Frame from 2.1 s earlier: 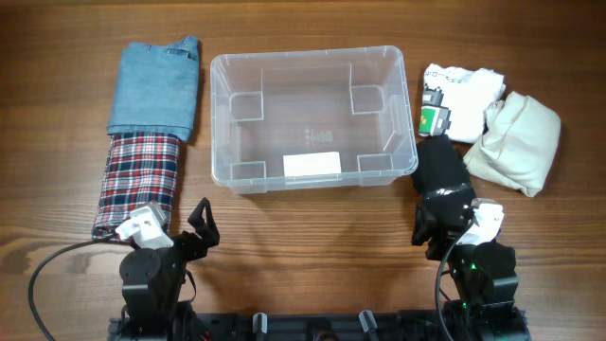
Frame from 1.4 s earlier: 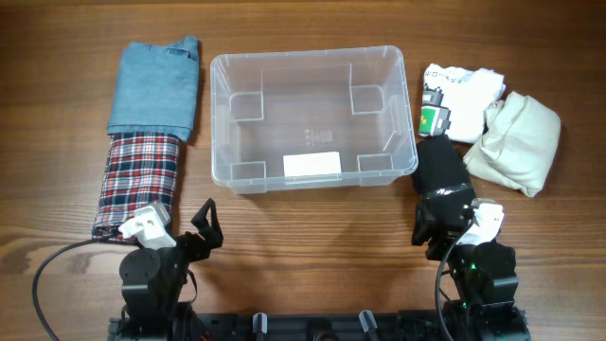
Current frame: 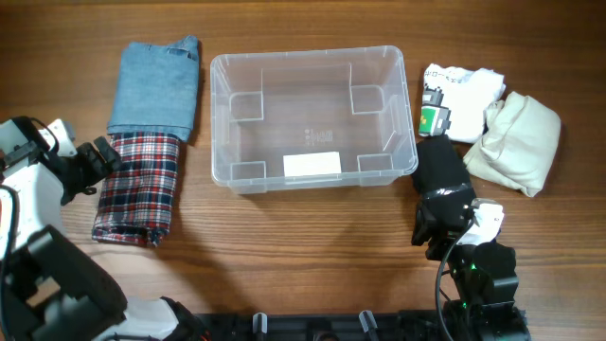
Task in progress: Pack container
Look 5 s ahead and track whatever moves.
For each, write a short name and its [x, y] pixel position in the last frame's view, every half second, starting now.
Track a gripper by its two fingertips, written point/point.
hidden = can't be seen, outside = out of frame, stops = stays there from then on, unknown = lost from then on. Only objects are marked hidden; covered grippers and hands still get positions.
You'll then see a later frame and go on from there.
folded plaid cloth: [138, 189] [139, 189] [140, 151] [189, 142] [237, 133] [266, 128] stops
folded blue jeans: [155, 90] [155, 90] [155, 90] [155, 90] [155, 90] [155, 90] [156, 90] [158, 91] [159, 83] [188, 67] [335, 91]
robot's left gripper: [82, 180]/[119, 157] [123, 179]/[132, 172] [123, 131]/[124, 130] [248, 80]/[250, 79] [257, 104]/[268, 94] [118, 111]/[147, 76] [94, 135]/[120, 107] [114, 124]/[137, 102] [125, 119]/[127, 117] [169, 67]/[171, 65] [347, 80]/[351, 79]

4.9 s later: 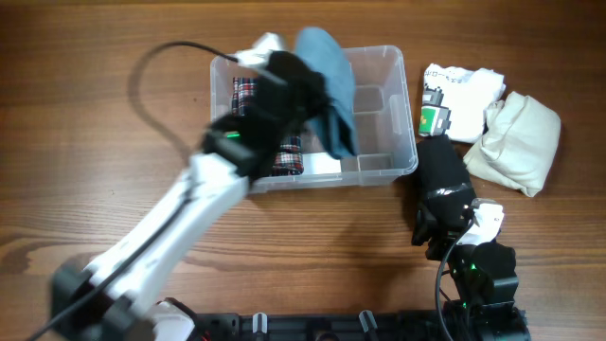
clear plastic bin: [312, 118] [316, 107] stops
folded plaid cloth: [266, 128] [268, 120] [268, 120] [268, 120] [268, 120] [267, 120] [267, 120] [267, 120] [267, 120] [267, 120] [269, 112]
folded blue jeans: [328, 91] [365, 90] [378, 89] [374, 95] [358, 105] [345, 113] [339, 117] stops
robot's left gripper: [323, 77]/[326, 76] [368, 80]/[371, 78] [370, 89]/[374, 87] [381, 78]/[384, 76] [336, 127]/[363, 116] [313, 102]/[327, 99] [309, 121]/[322, 122] [258, 125]/[294, 125] [219, 121]/[253, 118] [214, 132]/[247, 129] [221, 133]/[226, 134]
robot's right gripper: [420, 204]/[464, 209] [420, 204]/[464, 209] [420, 204]/[464, 209] [420, 204]/[464, 209] [420, 204]/[464, 209] [420, 204]/[464, 209] [420, 204]/[464, 209] [420, 204]/[464, 209] [420, 200]/[469, 198] [406, 203]/[453, 194] [411, 192]/[448, 196]

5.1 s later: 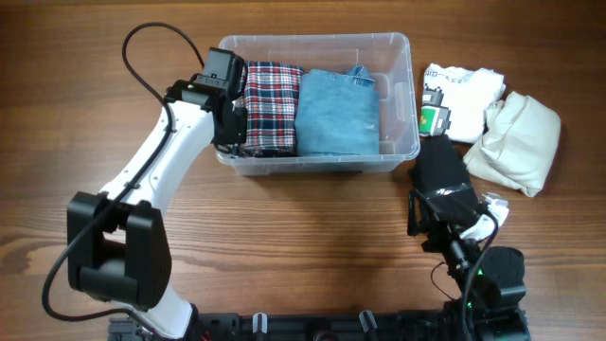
folded cream cloth: [515, 144] [515, 144] [515, 144] [515, 144] [513, 141] [446, 69] [302, 69] [268, 91] stops
robot's left gripper: [220, 130]/[224, 130] [174, 134]/[223, 135] [72, 174]/[123, 137] stops
robot's right gripper: [412, 190]/[445, 197] [398, 192]/[432, 196] [459, 112]/[497, 139] [552, 133]/[575, 172] [528, 152]/[533, 160] [491, 72]/[499, 73] [306, 76]/[312, 79] [288, 89]/[305, 93] [484, 76]/[515, 104] [462, 107]/[479, 125] [477, 93]/[482, 97]

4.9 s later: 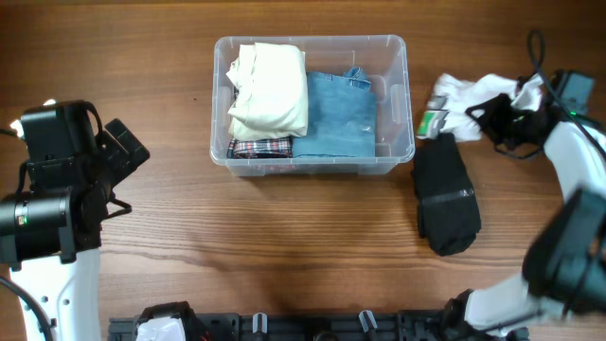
white printed t-shirt: [466, 106] [379, 63] [343, 101] stops
taped black cloth roll: [446, 195] [447, 200] [447, 200] [447, 200] [434, 200] [422, 200] [415, 150] [410, 88] [370, 92] [366, 95] [366, 98]
robot's right gripper: [469, 110]/[473, 115] [381, 77]/[386, 76] [352, 114]/[370, 117] [435, 125]/[479, 147] [462, 173]/[495, 204] [426, 198]/[441, 210] [458, 163]/[460, 164] [422, 91]/[423, 91] [372, 86]/[386, 98] [390, 70]/[395, 71] [354, 90]/[359, 90]

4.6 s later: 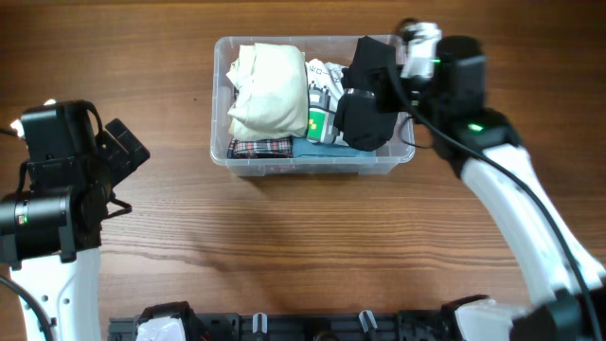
robot's left gripper: [72, 176]/[123, 139] [72, 176]/[123, 139] [72, 176]/[123, 139] [72, 176]/[123, 139] [72, 176]/[123, 139] [72, 176]/[123, 139] [72, 176]/[123, 139] [72, 176]/[123, 139] [72, 176]/[123, 139] [72, 176]/[123, 139] [101, 200]/[148, 172]
robot's right gripper: [366, 71]/[371, 71] [355, 92]/[361, 92] [343, 126]/[345, 126] [348, 64]/[356, 63] [336, 87]/[355, 86] [360, 120]/[408, 109] [456, 116]/[528, 111] [443, 189]/[497, 193] [433, 194]/[483, 198] stops

